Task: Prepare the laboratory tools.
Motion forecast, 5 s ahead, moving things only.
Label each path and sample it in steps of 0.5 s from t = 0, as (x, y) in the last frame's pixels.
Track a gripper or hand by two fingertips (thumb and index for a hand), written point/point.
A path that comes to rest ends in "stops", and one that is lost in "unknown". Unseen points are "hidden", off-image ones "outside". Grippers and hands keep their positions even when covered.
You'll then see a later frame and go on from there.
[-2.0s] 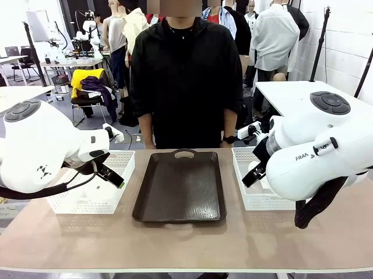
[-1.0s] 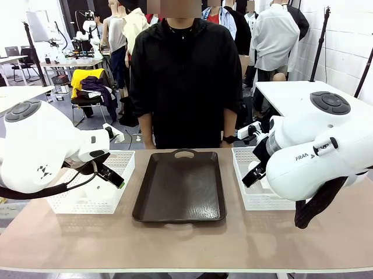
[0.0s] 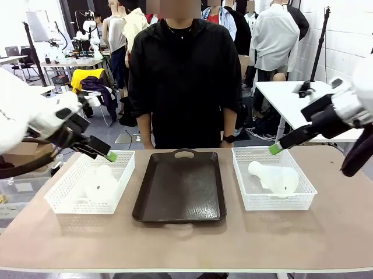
hand on the left: (154, 153)/(150, 161) (154, 153)/(149, 161) (154, 153)/(149, 161) (154, 153)/(149, 161) (154, 153)/(150, 161) (154, 153)/(150, 161) (155, 153)/(150, 161) (160, 153)/(156, 161) (162, 153)/(158, 162) (156, 153)/(152, 161) (152, 153)/(148, 161)
hand on the right: (220, 152)/(224, 160) (220, 152)/(224, 160) (219, 152)/(223, 160) (219, 152)/(223, 160) (219, 152)/(223, 160) (221, 123)/(229, 136) (224, 102)/(239, 118) (229, 123)/(249, 137) (229, 123)/(250, 137) (226, 124)/(248, 137) (224, 123)/(246, 137)
robot's left gripper: (114, 159)/(97, 156) (81, 151)/(70, 159) (69, 148)/(62, 160) (57, 147)/(54, 160) stops
robot's right gripper: (287, 147)/(272, 150) (310, 150)/(300, 144) (324, 155)/(317, 146) (327, 157)/(320, 147) (322, 158)/(315, 149) (321, 159)/(314, 150) (321, 159)/(314, 150) (321, 159)/(314, 150) (321, 159)/(314, 150) (321, 159)/(314, 150) (323, 128)/(309, 128)

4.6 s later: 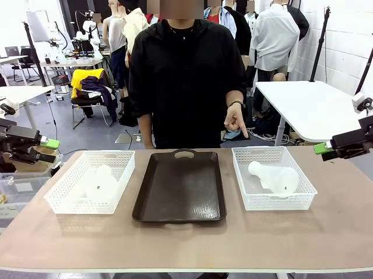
robot's right gripper: (321, 158)/(314, 150) (321, 119)/(306, 121) (295, 121)/(282, 135) (273, 142)/(261, 156) (261, 155)/(249, 168) (259, 156)/(248, 168) (268, 161)/(256, 172) (264, 165)/(251, 175) (265, 165)/(252, 176) (265, 167)/(252, 178) (260, 172)/(252, 178)

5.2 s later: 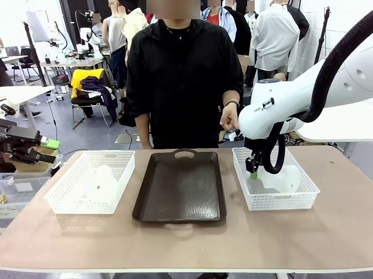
translucent conical flask with white cap: (277, 177) (278, 177) (279, 177) (279, 177) (279, 177) (279, 177) (279, 177) (279, 177) (283, 169) (276, 145) (240, 126)
hand on the left: (152, 153)/(147, 161) (153, 153)/(148, 161) (153, 153)/(148, 161) (153, 153)/(148, 161) (153, 153)/(149, 161) (159, 153)/(154, 161) (164, 153)/(160, 162) (163, 153)/(159, 161) (159, 151)/(155, 160) stops
hand on the right: (221, 124)/(240, 138) (221, 124)/(241, 138) (221, 124)/(241, 138) (222, 124)/(241, 138) (223, 123)/(241, 137) (210, 125)/(222, 140) (198, 126)/(203, 142) (197, 127)/(203, 144) stops
robot's right gripper: (260, 173)/(253, 178) (261, 173)/(254, 178) (261, 173)/(254, 179) (261, 173)/(254, 179) (261, 173)/(254, 179) (261, 173)/(254, 179) (261, 173)/(254, 179) (261, 173)/(254, 179) (264, 172)/(256, 177) (270, 140)/(260, 146) (226, 120)/(215, 126)

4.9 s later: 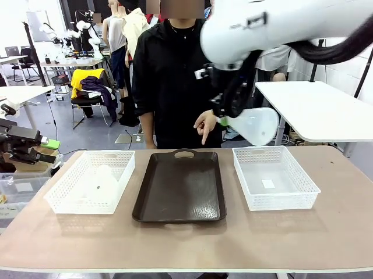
translucent conical flask with white cap: (251, 124) (204, 135) (186, 155) (185, 163) stops
hand on the right: (195, 127)/(203, 144) (192, 126)/(201, 141) (189, 125)/(198, 139) (184, 121)/(195, 133) (185, 118)/(197, 130) (184, 118)/(197, 129) (184, 118)/(196, 129) (183, 118)/(195, 130) (183, 119)/(195, 130) (199, 119)/(211, 133) (201, 127)/(215, 142)
robot's right gripper: (238, 119)/(227, 125) (187, 131)/(177, 136) (177, 153)/(166, 157) (175, 159)/(165, 163) stops

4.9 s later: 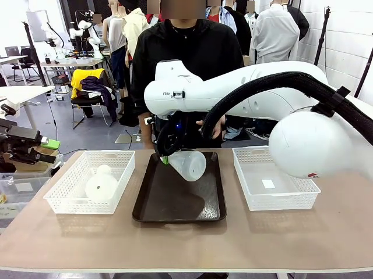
translucent conical flask with white cap: (185, 163) (185, 163) (185, 163) (184, 158) (177, 139) (172, 125) (173, 136) (176, 144) (176, 146) (175, 153) (175, 156)
hand on the left: (156, 152)/(151, 160) (164, 153)/(160, 161) (163, 153)/(159, 161) (156, 152)/(152, 160) (154, 152)/(149, 160) stops
hand on the right: (196, 123)/(213, 138) (219, 146)/(225, 155) (228, 150)/(233, 159) (222, 152)/(226, 160) (219, 152)/(223, 160) stops
robot's right gripper: (175, 159)/(165, 163) (175, 159)/(165, 163) (175, 159)/(165, 163) (172, 152)/(162, 157) (165, 118)/(157, 122) (157, 105)/(151, 110) (164, 121)/(160, 126) (168, 126)/(164, 131) (169, 130)/(165, 134) (166, 137)/(162, 142) (167, 136)/(162, 143)

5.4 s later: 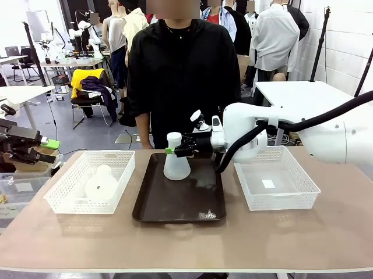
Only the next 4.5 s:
hand on the left: (152, 152)/(147, 160) (153, 152)/(148, 160) (153, 152)/(148, 160) (154, 150)/(150, 159) (140, 136)/(118, 144) (147, 135)/(123, 145) (150, 134)/(126, 146) (144, 134)/(122, 145) (139, 133)/(118, 145) (138, 134)/(117, 144)
hand on the right: (218, 152)/(222, 160) (218, 152)/(222, 160) (218, 152)/(222, 160) (218, 152)/(222, 160) (219, 152)/(223, 160) (226, 151)/(230, 160) (230, 151)/(235, 160) (224, 151)/(229, 160) (219, 152)/(224, 160) (219, 152)/(224, 160)
robot's left gripper: (59, 147)/(55, 160) (59, 147)/(55, 160) (59, 147)/(55, 160) (59, 147)/(55, 160) (59, 147)/(55, 160) (59, 147)/(55, 160) (59, 147)/(55, 160) (59, 147)/(55, 160) (59, 146)/(55, 159) (79, 117)/(68, 124)
robot's right gripper: (172, 140)/(165, 150) (177, 143)/(171, 153) (176, 145)/(170, 156) (176, 145)/(170, 155) (176, 145)/(170, 155) (185, 138)/(179, 149) (214, 129)/(206, 139) (259, 129)/(245, 135) (265, 124)/(251, 129) (265, 127)/(250, 132)

